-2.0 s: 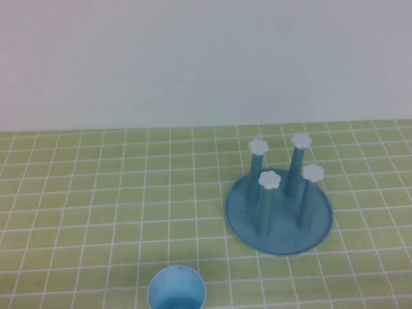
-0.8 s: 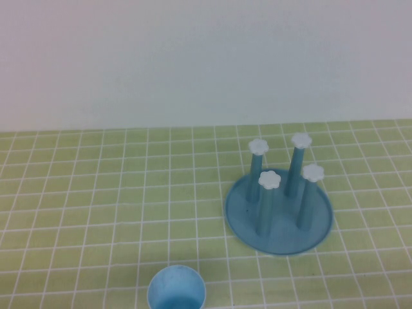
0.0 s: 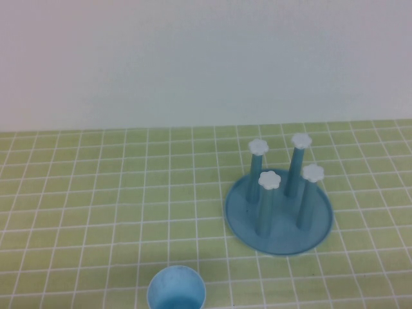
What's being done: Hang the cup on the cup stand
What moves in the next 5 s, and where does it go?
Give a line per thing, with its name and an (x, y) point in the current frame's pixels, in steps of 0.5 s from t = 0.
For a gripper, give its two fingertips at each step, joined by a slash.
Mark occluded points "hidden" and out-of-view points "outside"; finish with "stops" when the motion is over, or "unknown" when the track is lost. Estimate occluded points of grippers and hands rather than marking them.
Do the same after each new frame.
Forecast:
robot's left gripper: outside outside outside outside outside outside (45, 263)/(45, 263) (86, 263)/(95, 266) (123, 255)/(135, 260) (139, 252)/(158, 261) (145, 260)/(164, 269)
robot's right gripper: outside outside outside outside outside outside outside outside (400, 248)/(400, 248) (392, 254)/(392, 254) (396, 246)/(396, 246)

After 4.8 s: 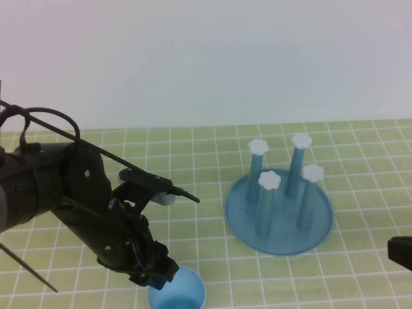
light blue cup: (176, 297) (169, 296) (206, 258) (239, 223) (254, 200) (270, 185) (275, 180) (276, 181) (276, 183) stops
robot's left gripper: (140, 264)/(159, 274) (152, 267)/(167, 275) (181, 249)/(181, 249) (214, 200)/(214, 200) (224, 184)/(224, 184) (242, 181)/(242, 181) (243, 181)/(243, 181) (246, 172)/(249, 172) (215, 116)/(234, 130) (235, 160)/(248, 199) (239, 177)/(254, 212)
robot's right gripper: (394, 250)/(394, 250) (396, 246)/(396, 246) (396, 246)/(396, 246) (375, 213)/(375, 213) (329, 236)/(329, 224) (316, 242)/(327, 177) (287, 234)/(303, 179) (282, 222)/(294, 180) (283, 225)/(294, 183) (276, 230)/(288, 190) (275, 231)/(287, 191)

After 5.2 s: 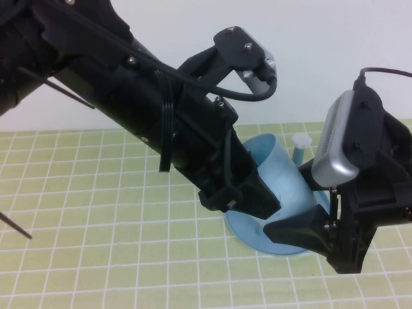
light blue cup: (273, 184) (258, 177) (228, 136) (201, 99) (262, 119) (307, 135) (319, 133) (346, 117) (373, 101) (366, 84) (324, 77)
robot's left gripper: (245, 179)/(258, 206) (240, 193)/(240, 193) (216, 151)/(216, 151) (209, 99)/(209, 99) (281, 124)/(281, 124) (332, 153)/(332, 154) (321, 140)/(337, 157) (332, 238)/(348, 264) (226, 215)/(226, 215) (84, 165)/(84, 165) (44, 225)/(44, 225)
robot's right gripper: (271, 228)/(284, 189) (270, 230)/(284, 187) (280, 202)/(313, 174) (314, 35)/(315, 104) (313, 82)/(305, 146) (307, 98)/(301, 162) (306, 105)/(302, 156) (368, 80)/(371, 120) (358, 77)/(384, 75) (343, 72)/(370, 50) (296, 75)/(326, 42)

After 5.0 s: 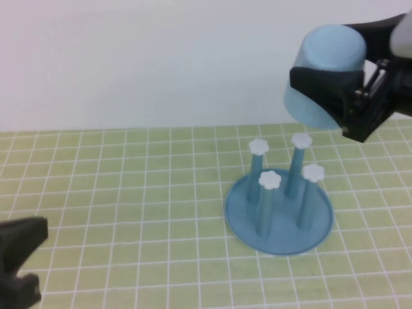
light blue cup: (324, 77) (276, 93) (254, 137) (252, 151) (250, 165) stops
robot's left gripper: (44, 225)/(44, 225) (46, 274)/(46, 274) (45, 273)/(45, 273) (42, 273)/(42, 273) (37, 274)/(37, 274) (34, 262)/(34, 262) (35, 250)/(35, 250) (36, 247)/(36, 247) (36, 247)/(36, 247) outside outside
robot's right gripper: (296, 75)/(326, 42) (253, 92)/(276, 67) (233, 136)/(251, 116) (233, 141)/(254, 120) (236, 118)/(247, 107) outside outside outside outside stops

